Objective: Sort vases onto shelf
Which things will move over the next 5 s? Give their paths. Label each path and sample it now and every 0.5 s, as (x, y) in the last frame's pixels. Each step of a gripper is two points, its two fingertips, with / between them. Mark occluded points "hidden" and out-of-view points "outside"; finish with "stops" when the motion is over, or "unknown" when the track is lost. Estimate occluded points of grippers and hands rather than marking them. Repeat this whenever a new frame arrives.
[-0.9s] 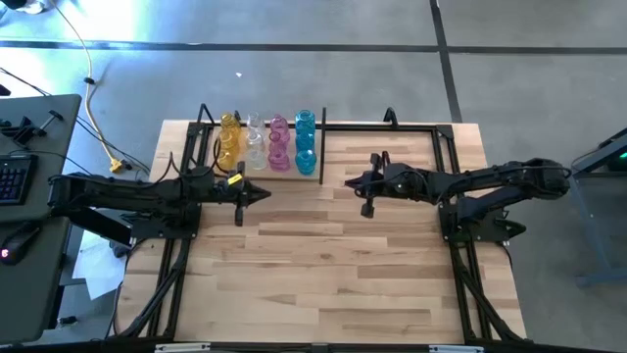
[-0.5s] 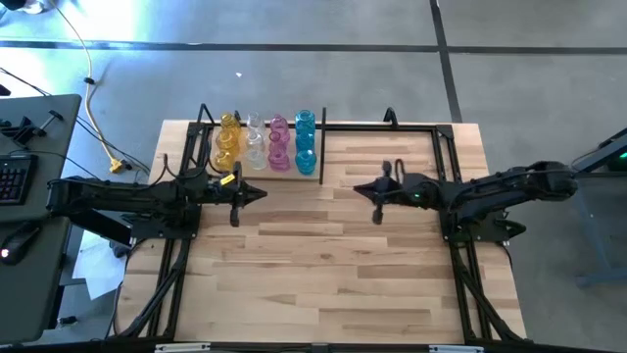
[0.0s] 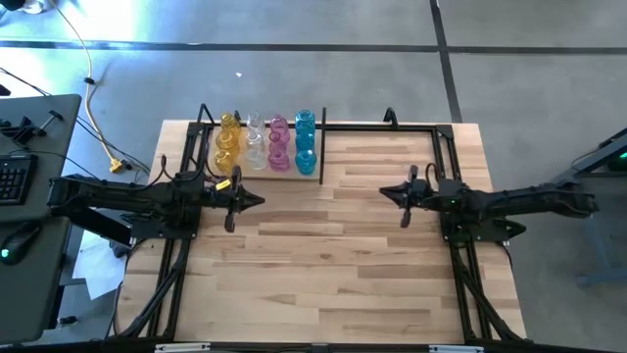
robot's left gripper: (265, 200)/(265, 200) (264, 198)/(264, 198) (257, 194)/(257, 194) (248, 189)/(248, 189) (247, 186)/(247, 186) stops
robot's right gripper: (379, 190)/(379, 190) (386, 190)/(386, 190) (388, 189)/(388, 189) (394, 182)/(394, 182) stops

